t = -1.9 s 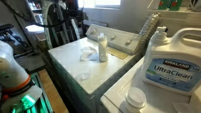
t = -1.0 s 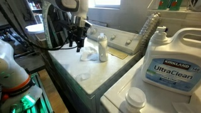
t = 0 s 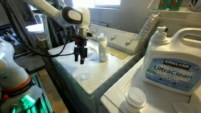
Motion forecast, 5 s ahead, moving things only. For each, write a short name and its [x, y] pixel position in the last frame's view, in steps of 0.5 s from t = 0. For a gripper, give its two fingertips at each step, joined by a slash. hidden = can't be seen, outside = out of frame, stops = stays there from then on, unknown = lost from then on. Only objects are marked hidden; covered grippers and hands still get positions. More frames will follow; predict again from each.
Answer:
clear plastic measuring cup: [83, 73] [84, 71] [85, 69] [86, 66] [91, 60] [93, 56] [92, 56] stops
gripper: [82, 64]/[77, 62] [85, 67]/[80, 64] [84, 70]/[82, 68] [86, 65]/[86, 64] [92, 57]/[92, 57] [94, 55]/[93, 56] [93, 53]/[89, 53] [91, 51]/[86, 49] [91, 50]/[86, 48] [91, 51]/[88, 49] [92, 52]/[93, 49]

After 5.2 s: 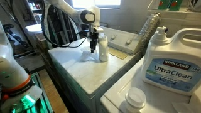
clear plastic measuring cup: [91, 56] [91, 56] [91, 56] [89, 55] [92, 57] [93, 58] [94, 59] [93, 59] [96, 56] [104, 50] [112, 44]
gripper: [93, 53]/[95, 50] [90, 55]/[94, 53] [91, 55]/[93, 53] [87, 51]/[88, 51] [90, 54]/[93, 53] [94, 57]/[98, 54] [94, 60]/[97, 56] [94, 61]/[96, 58] [91, 59]/[94, 58] [88, 56]/[93, 55] [106, 48]/[111, 49]

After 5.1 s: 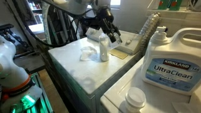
clear plastic measuring cup: [114, 42] [132, 29] [143, 17] [156, 12] [166, 14] [167, 18] [164, 23] [161, 28] [161, 31] [162, 32] [162, 32]
gripper: [115, 42]/[120, 43] [137, 26]/[143, 26] [145, 18]/[151, 18] [162, 3]/[167, 1] [176, 7]/[176, 5] [177, 14]/[176, 13] [172, 21]/[173, 18] [166, 27]/[168, 24] [166, 27]/[168, 24] stops

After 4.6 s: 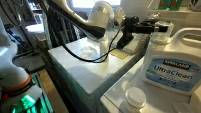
gripper: [167, 28]/[169, 24] [167, 28]/[169, 24] [168, 30]/[171, 25] [166, 34]/[171, 27] [164, 36]/[171, 27] [169, 30]/[179, 20] [167, 31]/[176, 22] [166, 34]/[173, 27] [165, 32]/[171, 26] [168, 27]/[174, 22] [166, 14]/[176, 12]

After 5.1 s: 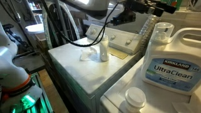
white plastic cap: [135, 100] [135, 100] [135, 100] [135, 100] [135, 100] [135, 100] [135, 100] [135, 99] [134, 94] [121, 79] [105, 52]
gripper: [164, 12]/[175, 10] [150, 0]/[164, 5] [142, 13]/[155, 17] [133, 28]/[141, 26] [123, 68]/[126, 60] [127, 86]/[125, 73] [135, 90]/[131, 75] [135, 93]/[132, 81] [133, 87]/[132, 85] [128, 70]/[128, 70] [109, 47]/[109, 47]

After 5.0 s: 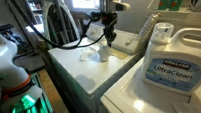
white plastic cap: [105, 52] [96, 47] [88, 45] [87, 48] [87, 52] [85, 54] [85, 54] [85, 54] [85, 54] [87, 54] [88, 53]
gripper: [109, 47]/[109, 47] [105, 44]/[105, 44] [88, 40]/[88, 40] [91, 43]/[90, 43] [91, 45]/[90, 43] [91, 46]/[87, 40] [89, 51]/[84, 45] [89, 54]/[84, 50] [88, 56]/[86, 55] [90, 54]/[89, 54] [91, 53]/[90, 53]

